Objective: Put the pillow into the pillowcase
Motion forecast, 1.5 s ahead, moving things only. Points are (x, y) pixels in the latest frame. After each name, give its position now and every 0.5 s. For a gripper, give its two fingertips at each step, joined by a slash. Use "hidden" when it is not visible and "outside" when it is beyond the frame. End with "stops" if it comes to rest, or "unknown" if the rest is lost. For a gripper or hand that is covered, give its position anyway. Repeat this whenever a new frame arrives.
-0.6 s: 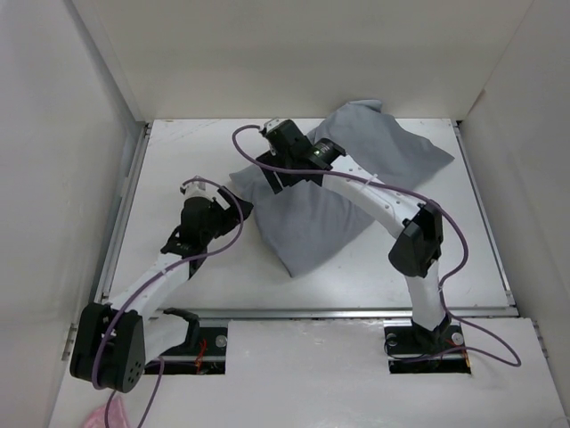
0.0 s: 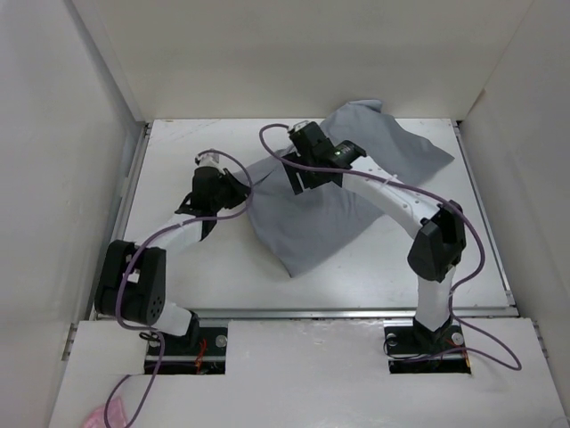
pillow in gray pillowcase: (341, 183) (282, 186) stops
robot's left gripper: (248, 189)/(249, 189) (194, 188)/(195, 187) (136, 176)/(157, 150) (165, 158)/(193, 140)
robot's right gripper: (299, 185)/(323, 175) (337, 168)/(363, 165) (349, 151)/(382, 152) (394, 141)/(425, 151)

